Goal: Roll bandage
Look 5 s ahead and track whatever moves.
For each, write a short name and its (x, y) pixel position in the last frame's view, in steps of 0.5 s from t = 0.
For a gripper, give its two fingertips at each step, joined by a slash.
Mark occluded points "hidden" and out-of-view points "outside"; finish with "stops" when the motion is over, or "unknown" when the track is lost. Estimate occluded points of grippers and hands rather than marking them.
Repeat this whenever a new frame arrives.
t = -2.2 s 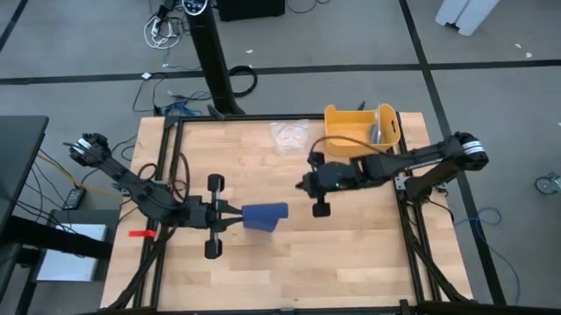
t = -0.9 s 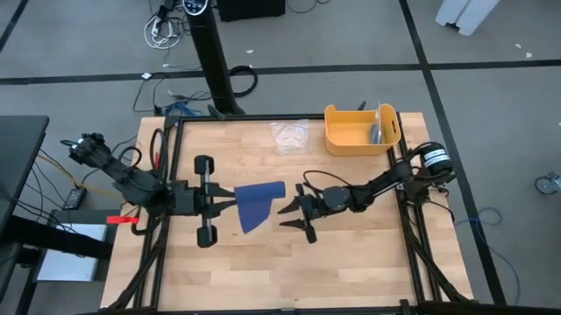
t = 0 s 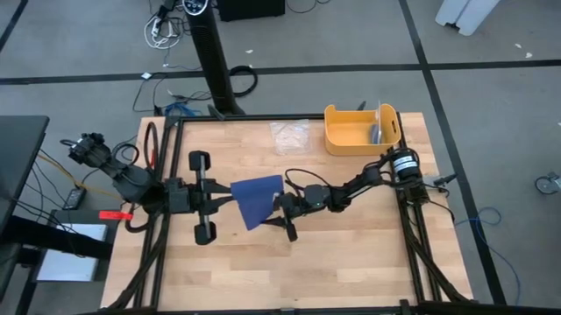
blue bandage: (257, 199) (260, 212) (267, 217) (273, 207) (273, 192) (270, 181) (266, 175) (264, 176) (262, 181) (261, 188) (261, 199)
robot's left gripper: (243, 192)/(243, 193) (246, 181)/(246, 183) (242, 179)/(242, 180) (238, 177)/(238, 178) (242, 186)/(242, 187) (242, 199)/(242, 200) (246, 221)/(247, 222) (252, 236)/(251, 237) stops
robot's right gripper: (260, 224)/(259, 215) (270, 254)/(270, 254) (289, 266)/(289, 266) (301, 245)/(301, 245) (294, 212)/(294, 212) (281, 149)/(281, 149) (272, 108)/(272, 108) (253, 123)/(253, 121) (255, 134)/(258, 126) (257, 142)/(260, 137) (267, 158)/(269, 149)

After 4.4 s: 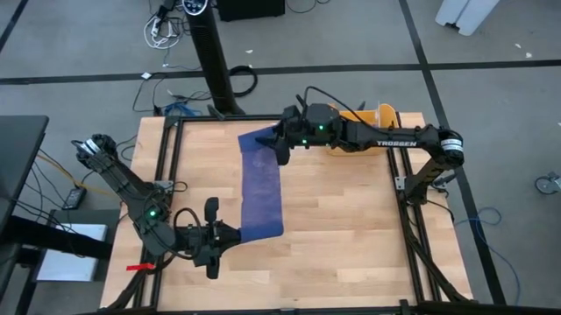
blue bandage: (261, 186) (261, 197) (260, 208) (259, 219) (260, 208) (261, 213) (264, 219) stops
robot's left gripper: (249, 237)/(249, 239) (249, 238)/(249, 239) (249, 234)/(249, 236) (247, 223)/(248, 225) (249, 215)/(249, 217) (249, 214)/(249, 216) (249, 214)/(249, 216) (250, 215)/(250, 217) (250, 218)/(250, 220) stops
robot's right gripper: (256, 139)/(259, 133) (265, 154)/(267, 148) (292, 169)/(290, 158) (300, 197)/(297, 186) (283, 214)/(280, 202) (277, 227)/(273, 214) (275, 253)/(273, 248) (280, 261)/(279, 258) (282, 234)/(283, 223) (278, 228)/(276, 217) (283, 229)/(283, 217)

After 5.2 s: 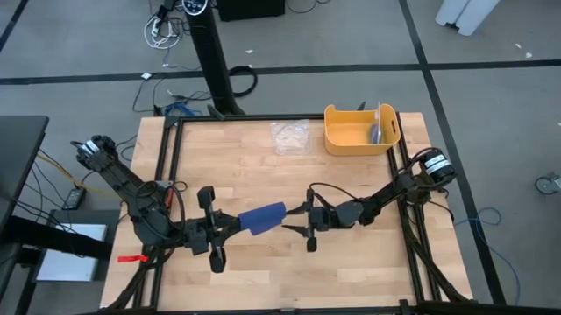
blue bandage: (262, 218) (262, 218) (265, 221) (273, 242) (272, 242) (263, 225) (260, 222) (259, 231) (260, 254) (259, 258) (260, 262)
robot's left gripper: (251, 222)/(251, 224) (250, 221)/(250, 223) (250, 220)/(250, 222) (249, 212)/(250, 213) (249, 214)/(249, 216) (256, 229)/(256, 230) (253, 257)/(253, 258) (251, 261)/(251, 262) (249, 264)/(249, 265) (248, 266)/(248, 267) (248, 269)/(248, 270)
robot's right gripper: (282, 226)/(282, 214) (277, 236)/(275, 224) (275, 237)/(275, 236) (295, 287)/(295, 287) (288, 291)/(288, 291) (269, 225)/(269, 225) (253, 189)/(253, 188) (252, 195)/(254, 183) (268, 209)/(269, 191) (292, 240)/(289, 225) (276, 255)/(271, 239)

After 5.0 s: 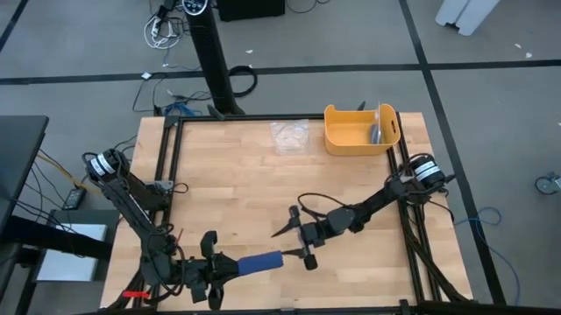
blue bandage: (260, 262) (261, 260) (261, 258) (261, 259) (266, 250) (267, 251) (269, 251) (266, 248) (263, 243) (261, 248) (261, 251)
robot's left gripper: (248, 269)/(248, 270) (249, 265)/(249, 267) (249, 265)/(249, 266) (249, 266)/(250, 267) (254, 257)/(254, 258) (256, 257)/(257, 258) (254, 239)/(254, 240) (252, 241)/(252, 242) (252, 249)/(253, 250) (250, 266)/(250, 267) (250, 268)/(250, 269)
robot's right gripper: (276, 255)/(271, 239) (275, 266)/(269, 249) (281, 266)/(275, 248) (278, 260)/(273, 242) (278, 260)/(273, 245) (276, 254)/(274, 248) (285, 276)/(285, 276) (278, 281)/(278, 281) (267, 255)/(267, 255) (262, 236)/(262, 236) (259, 237)/(260, 230)

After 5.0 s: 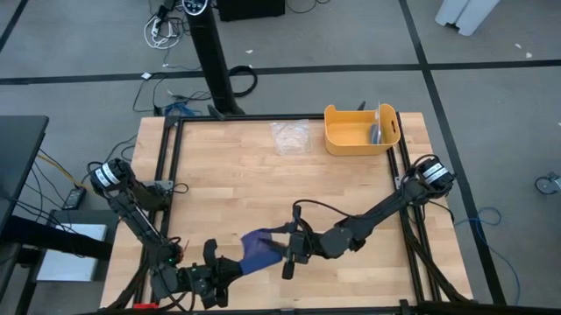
blue bandage: (261, 251) (262, 267) (263, 275) (261, 275) (261, 274) (263, 270) (262, 269) (261, 267) (272, 246) (279, 235) (280, 229)
robot's left gripper: (250, 268)/(250, 269) (251, 272)/(251, 273) (250, 281)/(250, 282) (248, 281)/(248, 282) (250, 277)/(250, 278) (252, 272)/(253, 273) (252, 264)/(253, 265) (249, 271)/(250, 272) (263, 251)/(263, 252) (269, 240)/(269, 241) (270, 234)/(271, 235)
robot's right gripper: (259, 237)/(260, 230) (264, 251)/(265, 239) (263, 245)/(264, 238) (261, 264)/(261, 263) (266, 279)/(266, 278) (267, 281)/(267, 280) (267, 279)/(266, 275) (268, 249)/(268, 249) (271, 235)/(271, 235) stops

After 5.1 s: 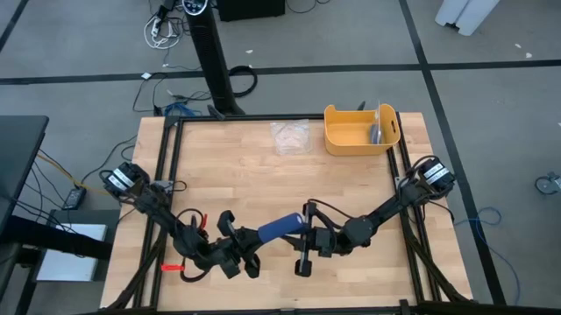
blue bandage: (280, 227) (280, 222) (277, 219) (274, 216) (272, 216) (270, 210) (266, 201) (262, 201) (258, 202) (253, 202) (251, 200)
robot's left gripper: (271, 234)/(271, 235) (271, 229)/(272, 230) (268, 228)/(269, 228) (267, 225)/(267, 226) (266, 224)/(267, 225) (264, 214)/(265, 215) (267, 205)/(267, 206) (259, 204)/(261, 207) (251, 209)/(253, 213) (241, 214)/(243, 218) (232, 217)/(233, 222)
robot's right gripper: (275, 234)/(275, 234) (276, 228)/(276, 228) (280, 220)/(280, 220) (286, 215)/(286, 215) (297, 225)/(298, 223) (299, 226)/(299, 225) (299, 226)/(299, 226) (299, 227)/(299, 226) (299, 226)/(299, 226) (300, 224)/(301, 222) (299, 214)/(300, 213)

